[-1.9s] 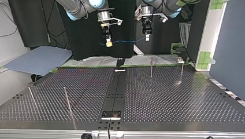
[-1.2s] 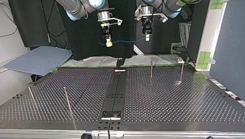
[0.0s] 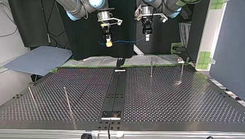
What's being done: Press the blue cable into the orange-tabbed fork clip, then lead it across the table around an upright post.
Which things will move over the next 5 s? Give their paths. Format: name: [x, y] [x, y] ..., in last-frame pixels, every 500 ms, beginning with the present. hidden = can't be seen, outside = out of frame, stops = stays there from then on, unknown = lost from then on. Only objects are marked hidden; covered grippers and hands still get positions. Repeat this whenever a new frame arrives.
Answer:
blue cable: [133, 41] [133, 41] [133, 41] [133, 40] [134, 38] [134, 38] [134, 39] [134, 42] [136, 45] [138, 48] [139, 51]
robot's left gripper: [147, 40] [147, 40] [147, 40] [147, 39] [147, 37] [147, 37] [147, 37] [141, 39] [145, 42] [150, 43] [153, 49]
robot's right gripper: [110, 44] [110, 44] [110, 44] [110, 43] [110, 39] [110, 39] [110, 39] [108, 46] [110, 51] [116, 52] [117, 51]

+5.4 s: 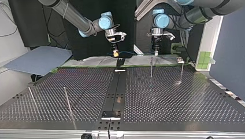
blue cable: [140, 54] [141, 56] [142, 58] [142, 60] [141, 61] [141, 62] stops
robot's left gripper: [157, 55] [163, 57] [162, 57] [160, 57] [160, 62] [160, 67] [160, 68] [161, 66] [161, 65] [158, 62] [158, 52]
robot's right gripper: [117, 54] [115, 58] [118, 56] [118, 56] [118, 58] [116, 61] [114, 63] stops

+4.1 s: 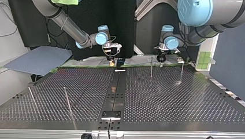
robot's left gripper: [160, 65] [159, 60] [157, 52] [153, 53] [153, 53] [154, 53] [152, 53] [145, 58] [139, 55] [139, 58] [142, 60]

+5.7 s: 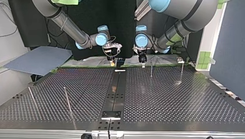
blue cable: [142, 62] [142, 62] [141, 63] [140, 64] [138, 68] [135, 74] [133, 80] [131, 85] [126, 89] [119, 93] [110, 93]
robot's left gripper: [143, 66] [143, 65] [143, 65] [139, 66] [134, 73] [133, 81] [134, 88] [133, 95] [128, 101] [120, 104] [109, 98]
robot's right gripper: [113, 63] [113, 63] [113, 64] [111, 69] [109, 75] [104, 85] [97, 94] [91, 97] [80, 101] [65, 104] [49, 104]

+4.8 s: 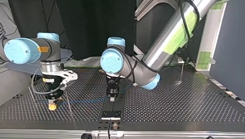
blue cable: [112, 93] [106, 92] [102, 92] [101, 94] [101, 96] [101, 94] [101, 89] [102, 86] [102, 88] stops
robot's left gripper: [113, 101] [104, 96] [97, 97] [92, 102] [87, 110] [88, 104] [93, 95] [98, 89] [100, 90] stops
robot's right gripper: [56, 104] [42, 105] [37, 103] [35, 97] [40, 87] [45, 82] [49, 76] [56, 72] [56, 70] [55, 67] [55, 65]

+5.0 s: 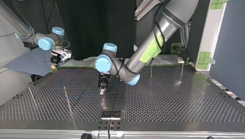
robot's left gripper: [102, 91] [102, 90] [102, 90] [106, 91] [105, 90] [102, 87] [101, 82] [84, 76] [73, 77] [75, 77] [75, 83]
robot's right gripper: [55, 65] [50, 61] [55, 58] stops

